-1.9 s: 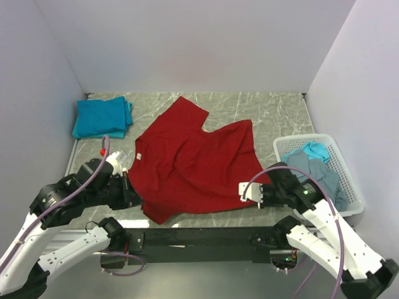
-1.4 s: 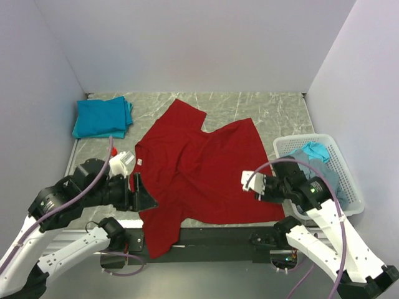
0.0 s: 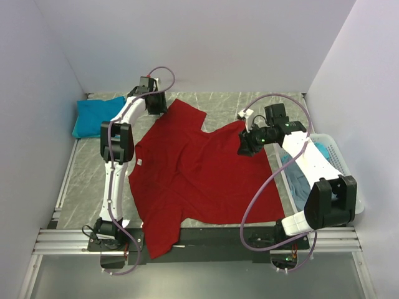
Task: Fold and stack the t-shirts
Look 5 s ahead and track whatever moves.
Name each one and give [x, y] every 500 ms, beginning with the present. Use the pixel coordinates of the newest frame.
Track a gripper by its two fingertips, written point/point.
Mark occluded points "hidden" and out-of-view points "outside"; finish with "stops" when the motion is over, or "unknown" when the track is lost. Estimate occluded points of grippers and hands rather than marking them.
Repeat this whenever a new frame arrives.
robot's left gripper: [161, 113]/[168, 112] [161, 119]/[164, 118] [156, 128]/[156, 128] [147, 128]/[152, 127] [148, 115]/[154, 114] [151, 114]/[156, 113] [154, 115]/[156, 115] [153, 122]/[153, 122] [156, 122]/[156, 122] stops
robot's right gripper: [238, 153]/[242, 148] [238, 152]/[242, 147] [239, 152]/[243, 147] [239, 153]/[243, 148] [239, 155]/[242, 150] [239, 155]/[242, 151] [239, 156]/[243, 151] [241, 141]/[246, 138] [247, 119]/[254, 118] [248, 121]/[253, 120] [249, 119]/[249, 119]

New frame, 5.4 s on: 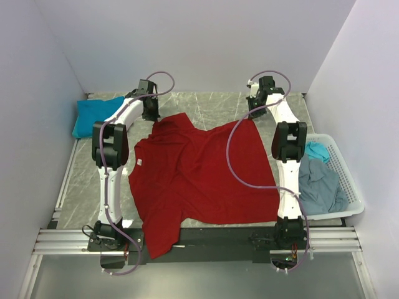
red t-shirt: [198, 179] [199, 167] [198, 111] [197, 151] [196, 175] [191, 176] [187, 171] [188, 169] [188, 171] stops
robot's left gripper: [157, 120]/[157, 120] [142, 90]/[142, 90] [83, 39]/[83, 39] outside [71, 66]/[71, 66] [104, 112]/[104, 112] [106, 101]/[106, 101] [110, 99]/[110, 99] [112, 104]/[112, 104] [108, 109]/[108, 109] [108, 117]/[108, 117]
robot's right gripper: [249, 119]/[249, 119] [253, 88]/[253, 88] [315, 67]/[315, 67] outside [309, 76]/[309, 76] [243, 102]/[243, 102] [238, 94]/[238, 94] [239, 94]/[239, 94] [244, 101]/[244, 101] [243, 101]/[243, 101] [244, 108]/[244, 108]

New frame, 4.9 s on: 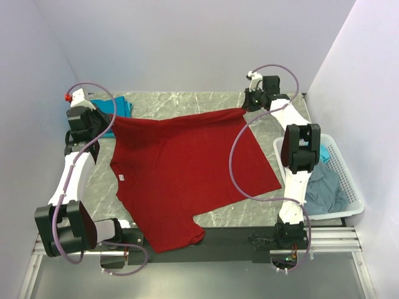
robot's left gripper: [109, 115]/[109, 115] [110, 126]/[110, 126] [114, 138]/[114, 138] [117, 144]/[117, 144] [122, 146]/[122, 146] [131, 156]/[131, 156] [141, 170]/[143, 167] [136, 160]/[147, 153] [142, 158]/[151, 154] [145, 160]/[153, 157] [151, 158]/[151, 158]
robot's right gripper: [243, 107]/[243, 107] [246, 113]/[246, 113] [248, 117]/[248, 117] [249, 119]/[249, 119] [251, 124]/[254, 123] [252, 117]/[258, 115] [250, 124]/[256, 122] [251, 134]/[258, 129] [254, 136]/[260, 132] stops

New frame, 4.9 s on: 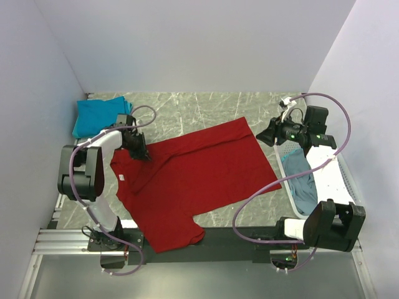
red t-shirt: [190, 181] [190, 181] [190, 181] [190, 181] [190, 181] [190, 181] [194, 175] [199, 166] [199, 167] [198, 166] [196, 165]
robot's left gripper: [151, 159]/[151, 159] [160, 163]/[161, 162] [163, 169]/[172, 168] [151, 152]/[162, 152] [123, 151]/[141, 147] [118, 154]/[135, 148] [115, 155]/[131, 147] [114, 157]/[128, 148] [121, 156]/[131, 149] [124, 152]/[126, 150] [117, 149]/[125, 145]
robot's right gripper: [257, 136]/[263, 132] [258, 135]/[264, 131] [260, 135]/[266, 131] [255, 138]/[261, 135] [242, 116]/[251, 114] [241, 124]/[249, 122] [243, 122]/[243, 122] [244, 105]/[245, 105] [241, 104]/[252, 101] [226, 130]/[236, 124] [226, 143]/[235, 134]

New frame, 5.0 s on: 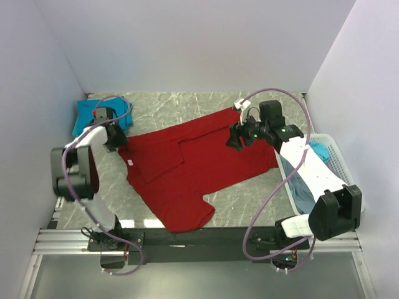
robot's left gripper: [116, 149]/[125, 144] [128, 127]/[144, 124] [140, 153]/[157, 155] [125, 151]/[144, 151] [123, 151]/[142, 150] [124, 151]/[142, 151] [132, 150]/[150, 152] [166, 163]/[175, 168] [177, 184]/[183, 187] [175, 179]/[181, 182] [176, 184]/[180, 186]
robot's right gripper: [226, 144]/[235, 135] [235, 176]/[234, 157] [223, 210]/[213, 193] [202, 232]/[191, 220] [196, 228]/[191, 221] [192, 218]/[192, 218] [189, 179]/[190, 171] [213, 160]/[216, 150] [218, 161]/[219, 150] stops

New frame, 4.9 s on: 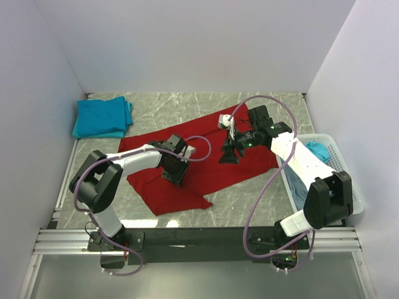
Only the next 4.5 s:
robot's left gripper: [175, 183]/[181, 186] [177, 185]/[178, 185] [177, 180]/[177, 180] [166, 174]/[166, 174] [166, 171]/[166, 171] [170, 181]/[170, 181] [170, 186]/[170, 186] [169, 183]/[169, 183] stops
robot's right gripper: [219, 161]/[220, 151] [219, 161]/[221, 151] [223, 165]/[225, 153] [243, 176]/[242, 160] [245, 173]/[243, 158] [196, 170]/[188, 157] [182, 187]/[168, 174] [193, 197]/[181, 186] [199, 208]/[188, 195] [200, 195]/[192, 179]

